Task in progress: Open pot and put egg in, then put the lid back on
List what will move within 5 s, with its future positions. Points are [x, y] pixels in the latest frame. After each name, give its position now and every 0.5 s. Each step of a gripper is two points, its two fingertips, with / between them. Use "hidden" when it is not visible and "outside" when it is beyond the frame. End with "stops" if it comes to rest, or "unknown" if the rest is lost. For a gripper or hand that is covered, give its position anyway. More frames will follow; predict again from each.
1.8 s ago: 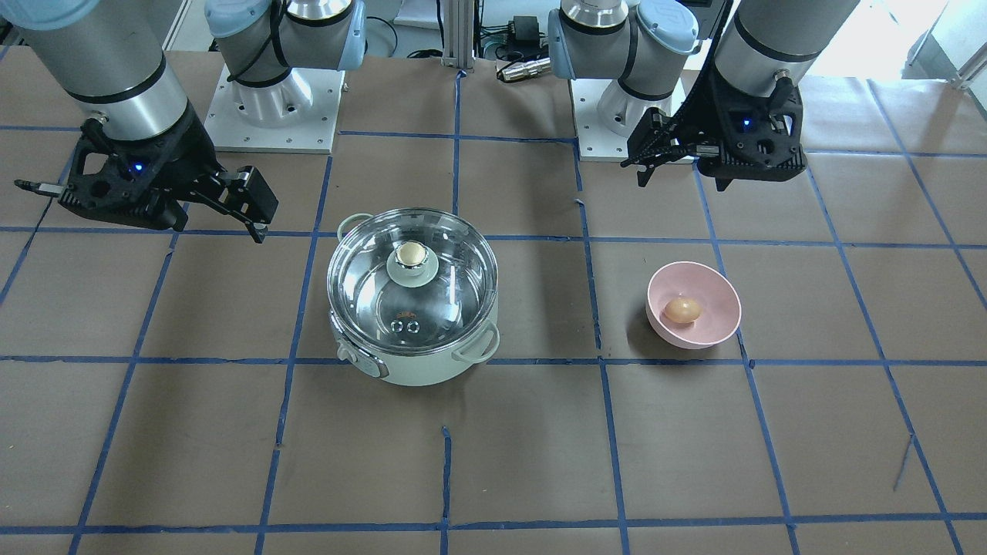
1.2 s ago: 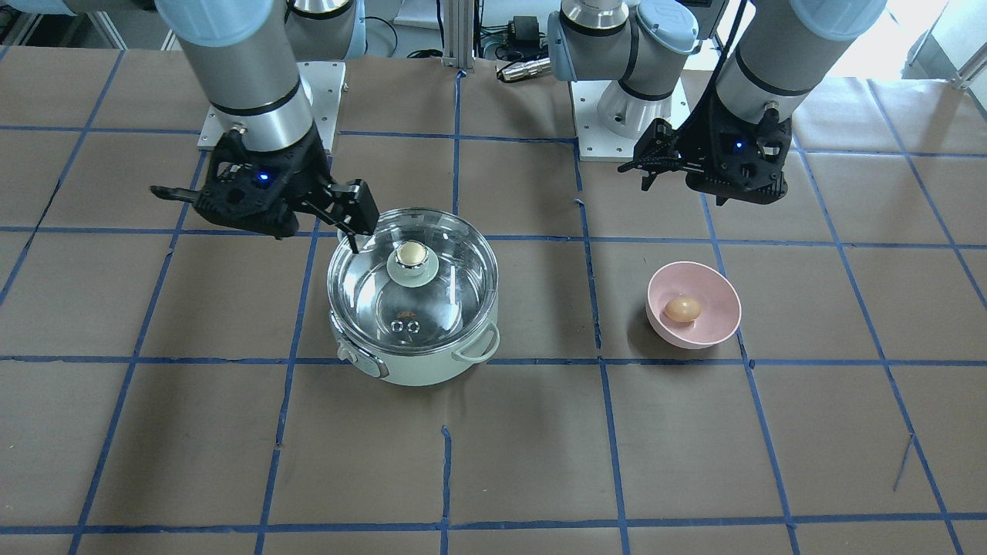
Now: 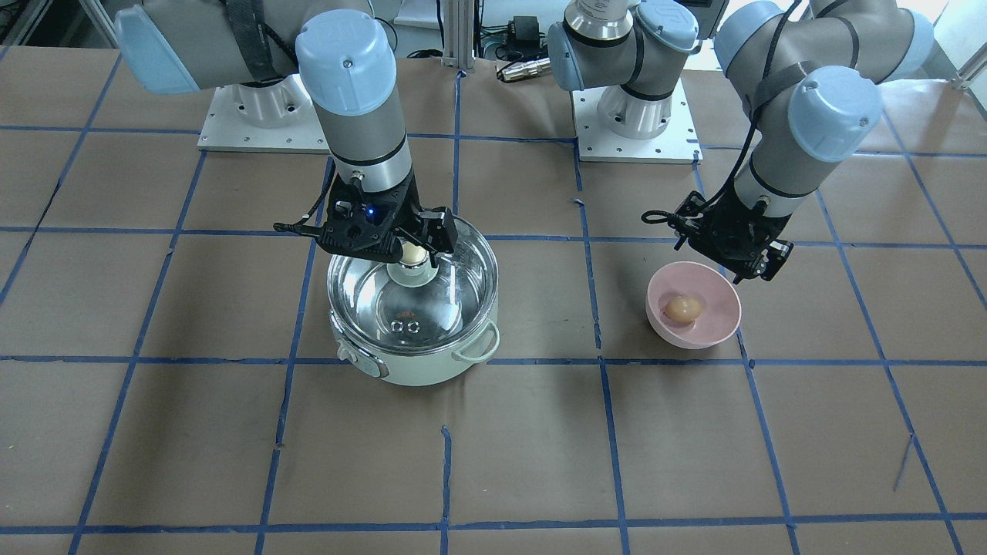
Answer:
glass pot lid with knob: [412, 277] [412, 277] [412, 277] [412, 277] [402, 287] [390, 296] [348, 298] [306, 300] [277, 301] [272, 301] [267, 302]
robot's left gripper: [732, 279]/[679, 248] [727, 296]/[678, 264] [719, 305]/[676, 268] [710, 311]/[674, 269] [703, 318]/[675, 273] [705, 330]/[678, 284] [703, 332]/[679, 286] [701, 335]/[679, 288] [697, 336]/[678, 290] stops
robot's right gripper: [430, 260]/[368, 249] [432, 267]/[370, 255] [436, 263]/[377, 253] [426, 264]/[389, 257] [423, 268]/[390, 262] [395, 278]/[359, 271] [306, 276]/[267, 268] [292, 276]/[252, 268] [288, 276]/[248, 269] [276, 278]/[235, 271] [277, 277]/[236, 270]

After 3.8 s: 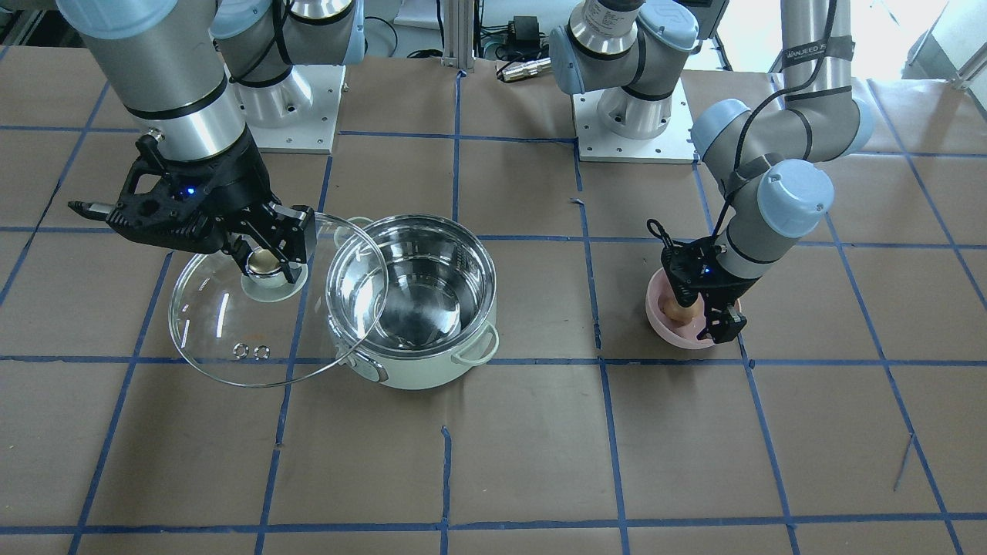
brown egg: [682, 308] [682, 308] [682, 308] [682, 308] [682, 308] [669, 307] [648, 306] [627, 304] [556, 305] [479, 307] [433, 311]
robot's left gripper: [699, 337]/[679, 290] [693, 335]/[676, 289] [691, 334]/[675, 294] [688, 331]/[677, 302] [687, 327]/[678, 305] [696, 331]/[687, 308] [704, 326]/[690, 302] [648, 315]/[628, 292] [555, 299]/[530, 279] [471, 301]/[444, 284] [446, 317]/[419, 301]

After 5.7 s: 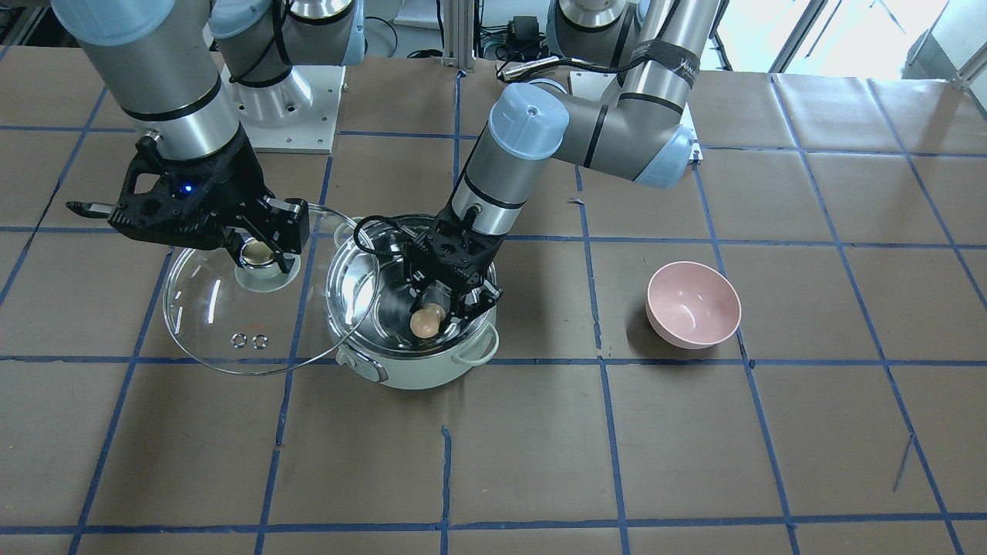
glass pot lid with knob: [271, 288] [292, 287] [313, 285] [341, 283] [387, 281] [405, 281] [408, 281] stops
brown egg: [426, 322] [434, 325] [443, 328] stops
robot's left gripper: [437, 328]/[412, 311] [457, 321]/[413, 294] [540, 275]/[487, 251] [667, 213]/[604, 202] [718, 193]/[650, 187] [720, 192]/[653, 187] [717, 193]/[650, 187] [717, 192]/[650, 187] [721, 185]/[652, 186] stops
robot's right gripper: [285, 266]/[245, 259] [284, 265]/[244, 258] [297, 265]/[257, 258] [361, 263]/[324, 256] [410, 265]/[377, 256] [415, 267]/[383, 259] [418, 268]/[385, 260] [422, 268]/[390, 259] stops

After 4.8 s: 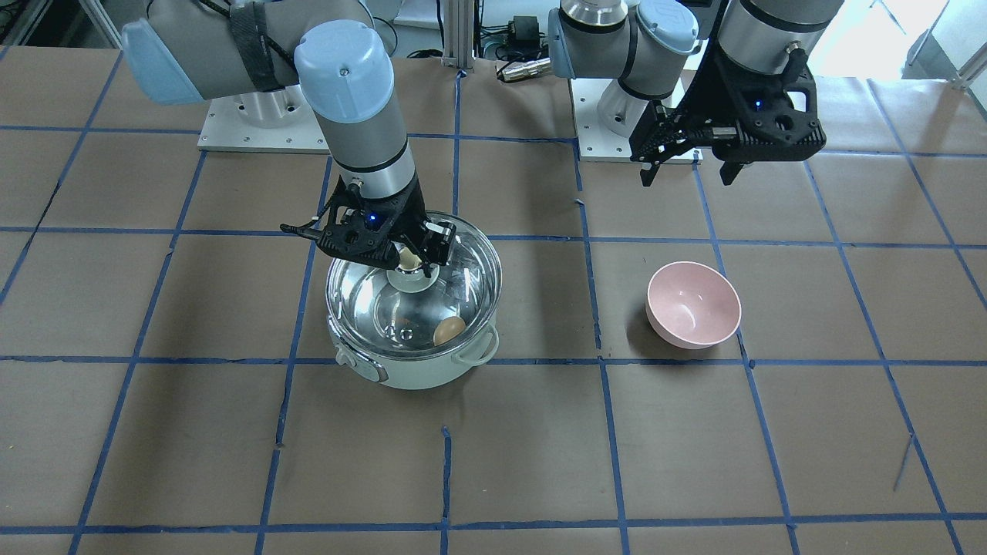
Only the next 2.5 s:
robot's right gripper: [426, 271]/[394, 262] [425, 271]/[393, 263] [424, 272]/[392, 263] [425, 272]/[390, 263] [426, 273]/[381, 262] [370, 295]/[307, 282]

